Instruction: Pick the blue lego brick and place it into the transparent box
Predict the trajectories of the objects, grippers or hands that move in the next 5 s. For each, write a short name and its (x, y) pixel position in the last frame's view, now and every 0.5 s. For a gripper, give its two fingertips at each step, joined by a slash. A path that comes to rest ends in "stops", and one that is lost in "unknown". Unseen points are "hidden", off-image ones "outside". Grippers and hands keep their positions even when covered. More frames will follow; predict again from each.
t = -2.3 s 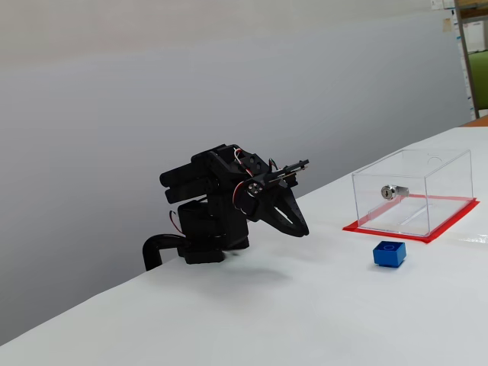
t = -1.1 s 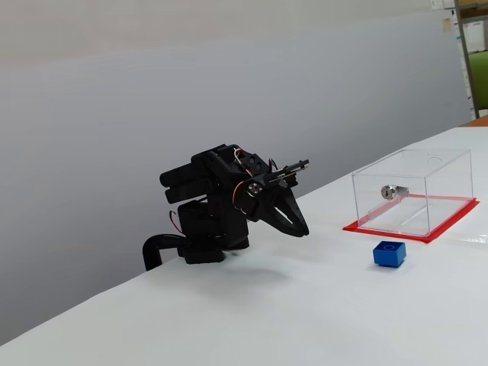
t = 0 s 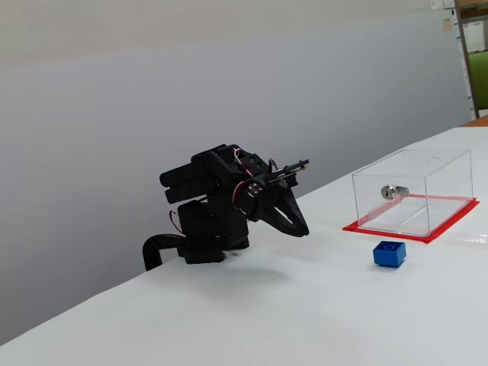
black robot gripper: (302, 236)/(307, 233) (302, 236)/(307, 233) (302, 236)/(307, 233) (303, 232)/(308, 230) (306, 212)/(312, 210) (316, 185)/(323, 181) (332, 203)/(342, 193) (348, 209)/(359, 199) (364, 215)/(376, 204) (364, 237)/(374, 225) (377, 242)/(385, 230)

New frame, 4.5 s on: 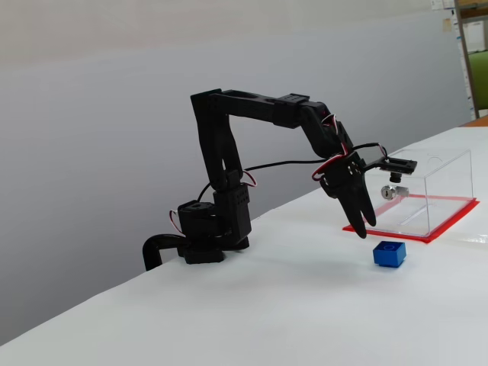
blue lego brick: (390, 254) (390, 254) (390, 254) (390, 254) (390, 254) (396, 249) (403, 244) (404, 199) (405, 145) (407, 108) (411, 102)
black robot gripper: (364, 237)/(374, 225) (377, 242)/(385, 230) (380, 249)/(389, 236) (383, 255)/(392, 242) (386, 262)/(396, 249) (392, 259)/(401, 247) (398, 257)/(405, 244) (402, 212)/(407, 200) (405, 157)/(408, 146) (411, 118)/(410, 109) (418, 110)/(415, 104)

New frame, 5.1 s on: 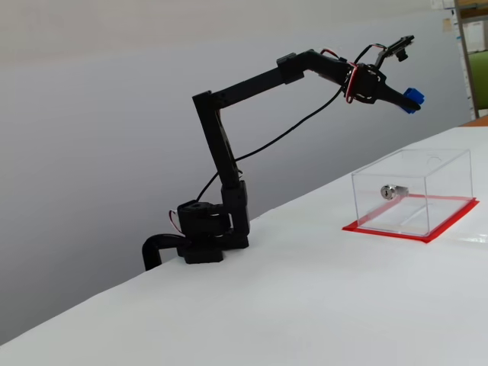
blue lego brick: (412, 101) (414, 123) (424, 181) (432, 203) stops
black robot gripper: (419, 108)/(416, 104) (422, 131)/(417, 127) (423, 130)/(415, 125) (424, 129)/(414, 125) (417, 122)/(410, 119) (406, 108)/(404, 106) (372, 123)/(375, 121) (326, 175)/(331, 173) (315, 223)/(320, 221) (315, 212)/(320, 210) (302, 236)/(307, 233)

